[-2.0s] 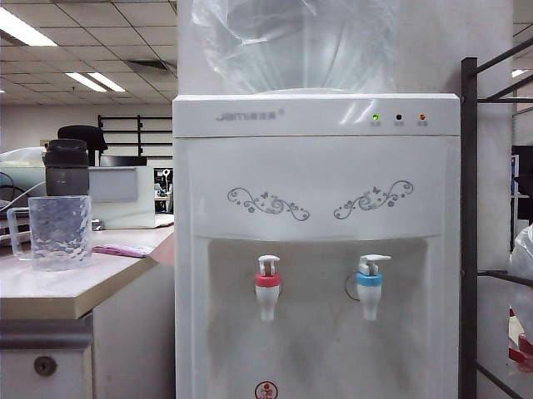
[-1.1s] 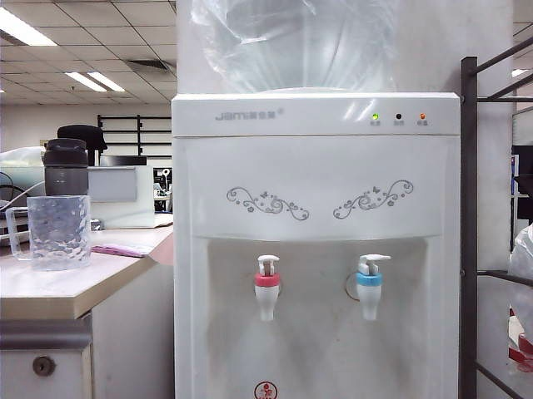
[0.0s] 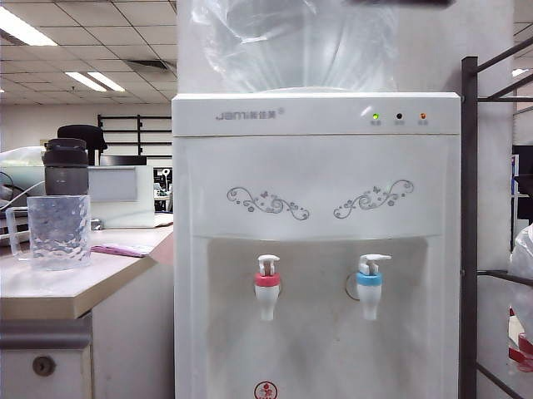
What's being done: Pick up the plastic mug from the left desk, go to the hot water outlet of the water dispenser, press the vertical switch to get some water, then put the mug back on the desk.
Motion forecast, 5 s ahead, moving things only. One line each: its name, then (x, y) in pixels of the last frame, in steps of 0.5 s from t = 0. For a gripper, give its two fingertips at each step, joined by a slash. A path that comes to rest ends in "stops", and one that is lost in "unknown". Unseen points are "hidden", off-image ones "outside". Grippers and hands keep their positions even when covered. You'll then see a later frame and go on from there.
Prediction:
clear plastic mug: (57, 233) (56, 233) (50, 231) (54, 231) (50, 231) (42, 235) (153, 275) (243, 274) (275, 288) (271, 316) (269, 354)
robot's left gripper: outside/(6, 190) outside/(25, 236) (20, 225)/(21, 225) (21, 224)/(24, 224) (20, 224)/(23, 224) outside/(3, 220) (118, 214)/(121, 214) (191, 296)/(194, 296) (258, 263)/(260, 262) (255, 285)/(257, 285) (215, 351)/(219, 352)
robot's right gripper: outside/(341, 0) outside outside outside outside outside/(333, 8) outside/(331, 17) outside/(334, 25) (280, 1)/(337, 36) (282, 9)/(340, 41) (278, 36)/(336, 64)

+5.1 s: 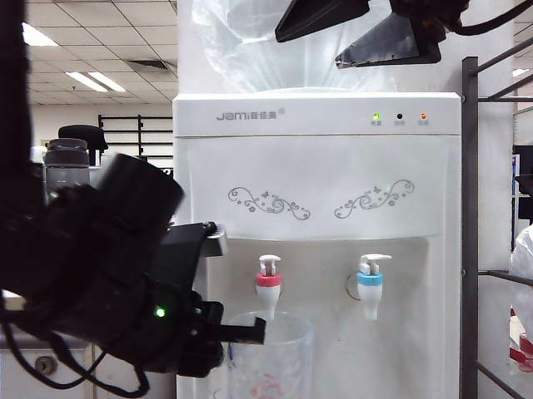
clear plastic mug: (268, 364) (279, 370) (277, 352) (276, 340) (275, 342) (274, 349) stops
robot's left gripper: (218, 353)/(222, 354) (226, 365)/(231, 366) (219, 307)/(223, 307) (214, 307)/(218, 307) (212, 316)/(216, 316) (209, 323)/(213, 323) stops
robot's right gripper: (278, 35)/(336, 63) (282, 38)/(340, 64) (280, 49)/(334, 73) (289, 127)/(289, 127) (288, 205)/(288, 205) (277, 237)/(277, 237) (274, 257)/(274, 257) (276, 292)/(276, 292) (249, 237)/(249, 237) (257, 254)/(257, 254) (252, 265)/(252, 265)

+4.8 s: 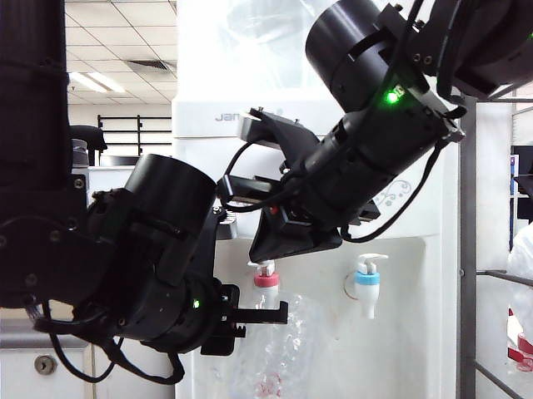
robot's right gripper: (251, 261)/(251, 261) (255, 299)/(255, 299) (237, 290)/(237, 290) (247, 226)/(247, 226) (272, 240)/(272, 240) (270, 254)/(270, 254) (261, 265)/(262, 265) (263, 267)/(263, 267) (264, 270)/(264, 270) stops

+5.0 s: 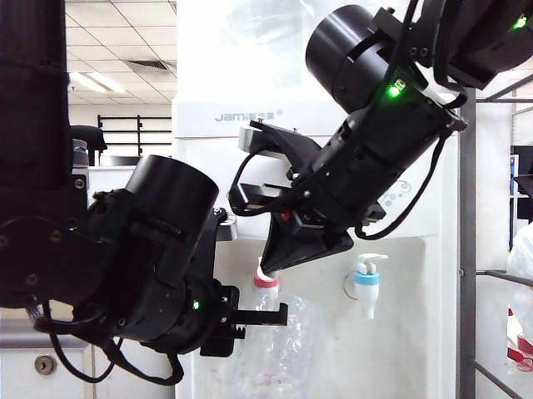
robot's right gripper: (266, 273)/(266, 273) (266, 273)/(266, 273) (266, 273)/(266, 273) (266, 272)/(266, 272) (265, 272)/(266, 272) (265, 272)/(266, 272) (266, 272)/(266, 272) (268, 231)/(268, 231) (312, 25)/(313, 25) (362, 10)/(362, 10) outside

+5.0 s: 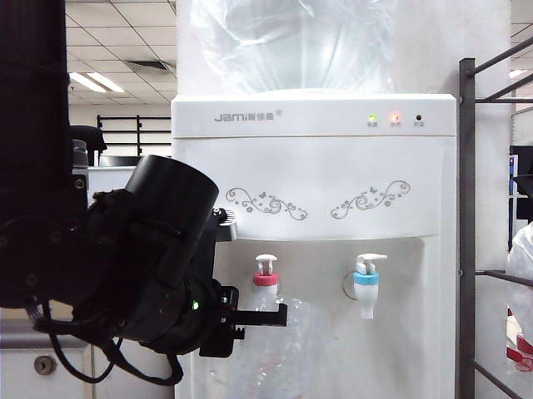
clear plastic mug: (272, 352) (272, 352) (272, 353) (269, 356) (264, 354) (266, 348) (267, 345) (268, 342) (275, 347) (268, 374) (271, 375)
robot's left gripper: (208, 325)/(212, 326) (208, 325)/(212, 326) (208, 324)/(212, 324) (212, 329)/(217, 329) (201, 342)/(206, 342) (209, 322)/(213, 322) (209, 327)/(214, 327) (217, 317)/(222, 318) (221, 326)/(226, 327) (208, 371)/(213, 371) (215, 353)/(220, 353)
robot's right gripper: outside (375, 43)/(375, 43) (374, 41)/(374, 41) (433, 65)/(433, 65) (438, 66)/(438, 66) stops

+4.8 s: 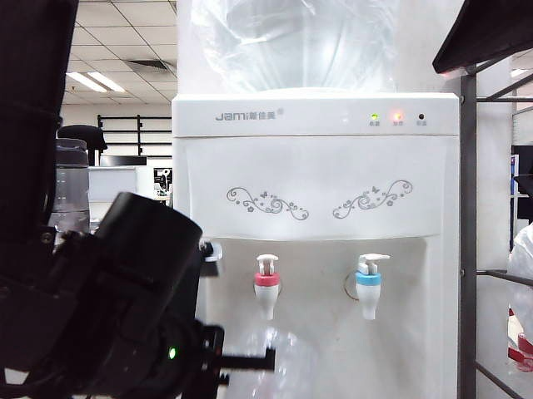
clear plastic mug: (268, 379) (276, 366) (314, 367) (335, 323) (316, 248) (256, 174) (156, 155) (70, 172) (42, 215) (43, 236) (53, 237)
robot's left gripper: (211, 367)/(215, 368) (224, 344)/(229, 345) (275, 340)/(280, 341) (291, 291)/(296, 291) (269, 219)/(273, 219) (208, 159)/(213, 158) (126, 123)/(131, 123) (11, 133)/(16, 134) outside outside outside/(25, 224)

